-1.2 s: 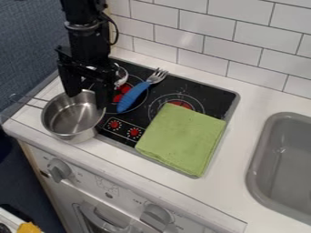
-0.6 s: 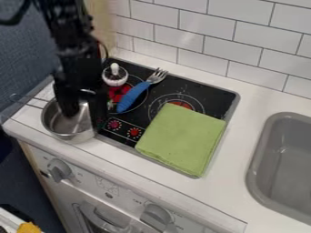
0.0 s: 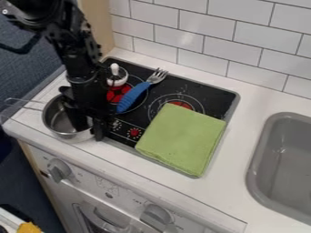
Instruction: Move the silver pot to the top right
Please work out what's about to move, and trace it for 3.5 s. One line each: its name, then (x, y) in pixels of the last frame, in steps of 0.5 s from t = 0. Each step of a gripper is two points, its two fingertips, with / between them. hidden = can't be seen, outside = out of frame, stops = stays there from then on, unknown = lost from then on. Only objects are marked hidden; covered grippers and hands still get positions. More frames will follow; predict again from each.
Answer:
silver pot: (72, 117) (71, 118) (78, 110) (135, 85) (194, 76) (214, 89) (217, 89) (218, 90)
black robot gripper: (81, 131)/(99, 140) (86, 133)/(96, 140) (98, 123)/(104, 129) (158, 97)/(163, 103) (215, 90)/(220, 96) (231, 105)/(235, 112) (229, 106)/(240, 116) (222, 100)/(247, 118)

